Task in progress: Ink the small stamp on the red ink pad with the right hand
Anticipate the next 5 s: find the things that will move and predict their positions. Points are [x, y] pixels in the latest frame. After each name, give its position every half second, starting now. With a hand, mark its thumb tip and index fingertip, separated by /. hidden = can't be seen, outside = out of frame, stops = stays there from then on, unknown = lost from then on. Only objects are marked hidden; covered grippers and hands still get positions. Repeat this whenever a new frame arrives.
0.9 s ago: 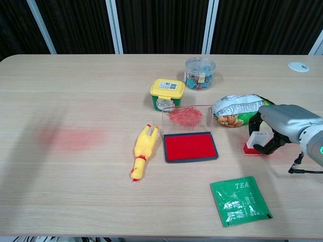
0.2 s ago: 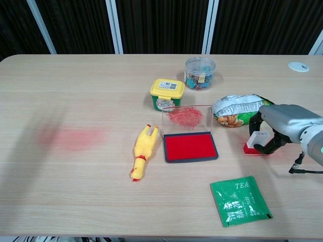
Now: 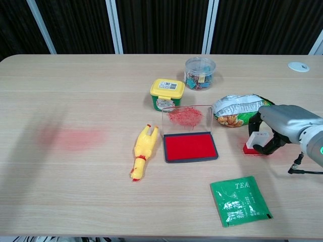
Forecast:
small white and red stamp: [256, 143] [256, 143] [255, 141] [251, 137] [229, 131] [208, 133] [195, 138] [191, 140] [191, 142] [191, 142] [201, 133]
five-fingered robot hand: [254, 146]/[251, 136] [253, 146]/[250, 136] [252, 145]/[250, 134] [248, 140]/[245, 129] [226, 134]/[224, 122] [204, 137]/[202, 125] [191, 141]/[190, 129] [187, 143]/[186, 132] [187, 145]/[186, 133] [187, 145]/[186, 133] [197, 136]/[196, 124]

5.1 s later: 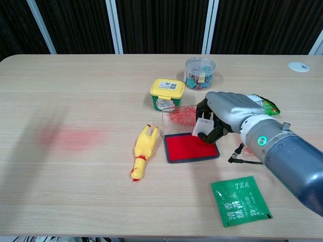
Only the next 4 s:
small white and red stamp: [203, 131] [242, 124] [255, 133] [254, 137] [253, 140] stops
five-fingered robot hand: [199, 134]/[198, 123] [239, 127]/[239, 114] [252, 136]/[251, 125] [251, 139]/[250, 128] [250, 143]/[249, 132] [250, 145]/[248, 134] [250, 145]/[248, 134] [251, 147]/[245, 132] [262, 146]/[249, 109]

